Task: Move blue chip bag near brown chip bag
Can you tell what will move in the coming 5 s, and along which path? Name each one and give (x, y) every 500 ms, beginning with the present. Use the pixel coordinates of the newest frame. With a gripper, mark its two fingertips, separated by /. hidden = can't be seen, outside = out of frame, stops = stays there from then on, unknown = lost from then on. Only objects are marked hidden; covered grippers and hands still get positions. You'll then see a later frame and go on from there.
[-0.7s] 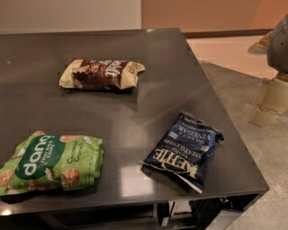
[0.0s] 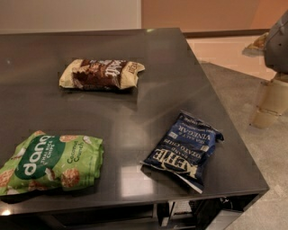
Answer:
blue chip bag: (184, 150) (184, 150) (184, 150) (184, 150) (184, 150) (184, 150) (182, 145) (180, 136) (171, 120) (158, 99) (149, 83)
robot gripper: (243, 53)/(256, 127) (221, 61)/(243, 142) (196, 81)/(229, 157) (185, 96)/(225, 166) (178, 105)/(221, 170) (174, 113)/(214, 169) (178, 129)/(200, 156) (184, 130)/(194, 140) (178, 115)/(184, 120) (166, 93)/(171, 99) (156, 78)/(161, 83)

